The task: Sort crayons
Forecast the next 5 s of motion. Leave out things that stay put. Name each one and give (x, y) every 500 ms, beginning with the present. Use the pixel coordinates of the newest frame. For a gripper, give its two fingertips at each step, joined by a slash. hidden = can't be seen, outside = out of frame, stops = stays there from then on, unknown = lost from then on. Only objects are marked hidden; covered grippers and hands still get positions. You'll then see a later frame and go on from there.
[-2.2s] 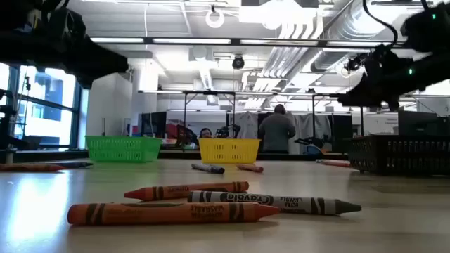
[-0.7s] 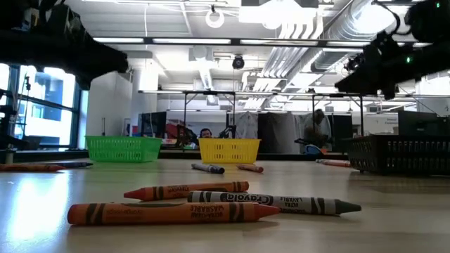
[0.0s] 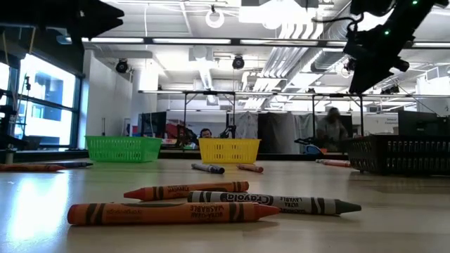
gray crayon: hidden hidden hidden hidden hidden hidden hidden (301, 121) (277, 123) (248, 126) (224, 129)
robot's left gripper: (122, 21)/(124, 14) (111, 24)/(116, 20) (118, 31)/(123, 29) stops
robot's right gripper: (351, 95)/(357, 95) (360, 121)/(368, 120) (365, 144)/(372, 142) (361, 158)/(368, 156) (358, 167)/(365, 165) (361, 168)/(361, 168) (373, 162)/(373, 162) (311, 127)/(311, 127) (235, 103)/(235, 103) (225, 132)/(226, 133) (224, 132)/(227, 132)

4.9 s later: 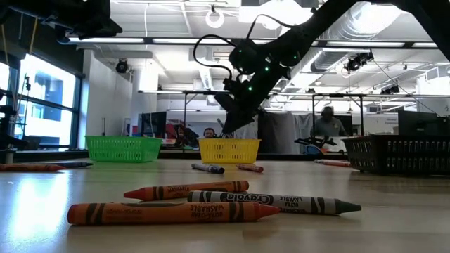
orange crayon: (335, 162) (335, 162) (335, 162) (335, 162) (335, 162) (335, 162) (335, 162) (337, 152) (328, 127) (345, 114) (384, 111)
robot's right gripper: (224, 131)/(226, 132) (247, 124)/(251, 124) (323, 110)/(326, 107) (345, 147)/(350, 145) (327, 151)/(333, 150) (333, 164)/(339, 162) (335, 165)/(335, 165) (337, 155)/(337, 155) (318, 123)/(319, 124) (360, 111)/(361, 112) (396, 113)/(397, 113)

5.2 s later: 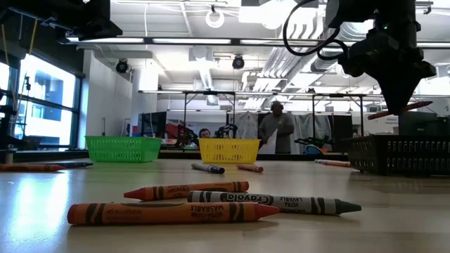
gray crayon: (328, 161) (328, 161) (328, 161) (328, 161) (328, 161) (326, 161) (325, 161) (325, 161) (320, 158) (298, 143) (276, 127)
robot's right gripper: (395, 113)/(398, 114) (387, 114)/(393, 115) (341, 120)/(347, 121) (326, 145)/(331, 145) (334, 159)/(339, 158) (331, 159)/(336, 158) (318, 149)/(323, 149) (322, 162)/(327, 161) (324, 164)/(326, 164) (328, 162)/(328, 162) (295, 139)/(295, 139)

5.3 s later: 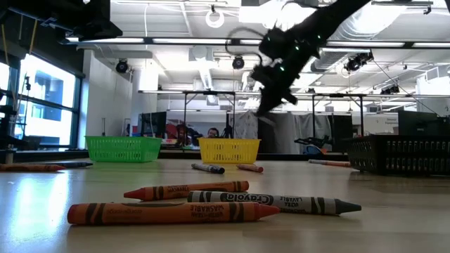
gray crayon: (263, 118) (250, 124) (238, 129) (228, 134) hidden hidden hidden hidden hidden hidden hidden
robot's right gripper: (254, 113)/(254, 113) (225, 111)/(225, 111) (221, 124)/(221, 124) (222, 128)/(226, 129) (252, 107)/(256, 108) (316, 136)/(320, 134) (336, 155)/(342, 153) (328, 155)/(335, 154) (324, 153)/(331, 152) (321, 151)/(327, 149) (317, 149)/(323, 146)

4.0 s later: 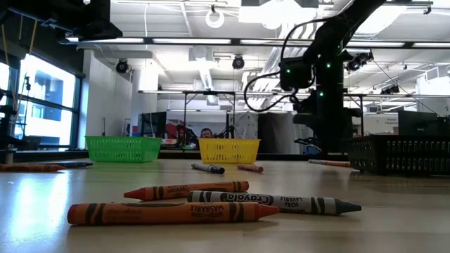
orange crayon: (339, 164) (339, 164) (339, 164) (338, 164) (336, 164) (333, 164) (330, 148) (327, 120) (336, 148) (335, 172) (335, 172)
robot's right gripper: (324, 153)/(331, 152) (321, 151)/(327, 149) (317, 149)/(323, 146) (327, 162)/(333, 160) (328, 165)/(334, 163) (330, 167)/(333, 166) (328, 162)/(328, 162) (325, 123)/(325, 123) (382, 106)/(382, 106) (336, 94)/(336, 94) (314, 113)/(314, 118)

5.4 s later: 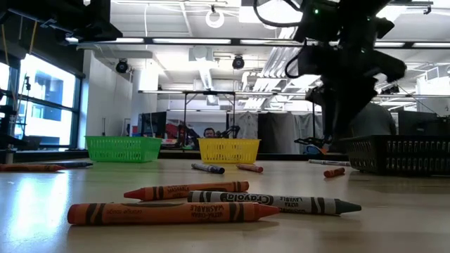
orange crayon: (335, 172) (335, 172) (327, 167) (320, 161) (336, 148) (388, 124) hidden hidden hidden hidden hidden
robot's left gripper: (117, 37)/(122, 35) (117, 37)/(122, 35) (117, 37)/(122, 35) (117, 37)/(122, 35) (117, 37)/(122, 35) (117, 38)/(123, 36) (117, 37)/(122, 36) (117, 37)/(123, 36) (119, 37)/(124, 35) (142, 80)/(144, 75) (121, 113)/(123, 109)
robot's right gripper: (338, 134)/(329, 135) (345, 156)/(331, 156) (344, 181)/(330, 178) (330, 177)/(329, 177) (302, 133)/(302, 133) (387, 116)/(387, 116) (441, 151)/(440, 151) (421, 150)/(416, 149) (386, 126)/(381, 126) (345, 103)/(342, 102) (345, 104)/(342, 104)

